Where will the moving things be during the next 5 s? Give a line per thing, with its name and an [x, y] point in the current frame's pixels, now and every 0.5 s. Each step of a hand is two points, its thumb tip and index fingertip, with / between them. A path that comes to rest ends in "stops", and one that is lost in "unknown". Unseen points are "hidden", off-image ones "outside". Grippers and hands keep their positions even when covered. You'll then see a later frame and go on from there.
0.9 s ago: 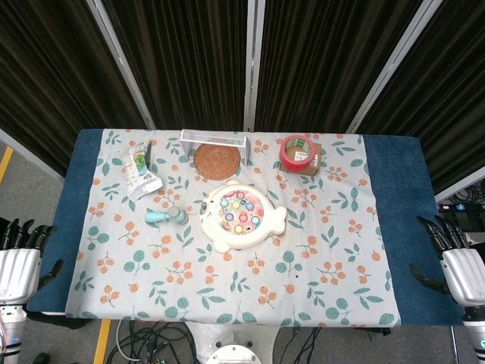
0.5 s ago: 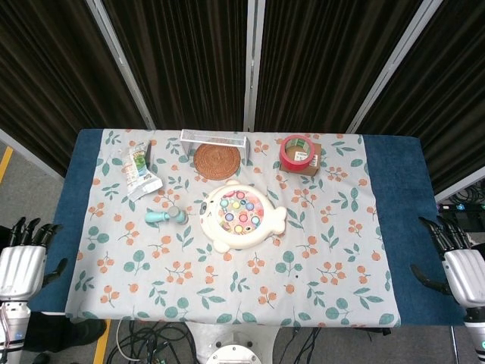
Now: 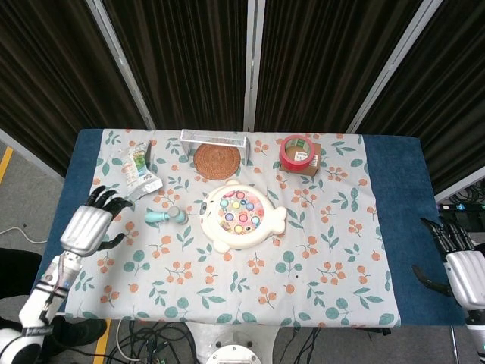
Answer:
teal toy hammer: [167, 216] [167, 216] [167, 216] [167, 216] [167, 216] [167, 215] [169, 210] [192, 202] [206, 198] [212, 199] [218, 206]
left robot hand: [124, 235]/[132, 203] [159, 226]/[167, 199] [164, 225]/[170, 202] [168, 224]/[172, 204] [170, 221]/[172, 203] [171, 219]/[172, 202] [172, 214]/[173, 198] [193, 207]/[197, 191] [206, 203]/[211, 188] [213, 204]/[219, 188] [220, 211]/[227, 196]
right robot hand: [413, 265]/[421, 218] [417, 265]/[425, 218] [417, 265]/[426, 218] [417, 265]/[426, 218] [416, 265]/[425, 218] [417, 265]/[425, 218] [419, 267]/[427, 220] [421, 270]/[431, 222] [424, 271]/[435, 223] stops

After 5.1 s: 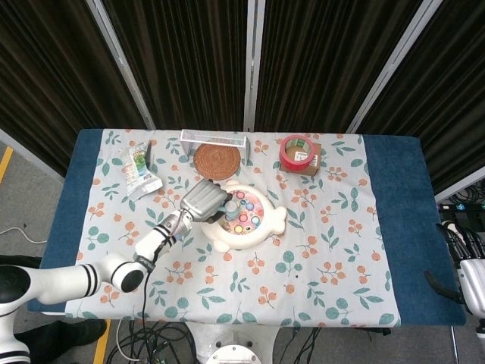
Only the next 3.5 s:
teal toy hammer: [221, 208] [221, 210] [219, 210] [205, 204] [173, 202] [170, 212] [169, 215] [170, 208]
left robot hand: [223, 213]/[230, 199] [222, 215]/[230, 201] [221, 215]/[229, 201] [207, 209]/[213, 193] [177, 208]/[179, 192] [174, 216]/[177, 200] [168, 223]/[177, 206] [173, 215]/[177, 197]

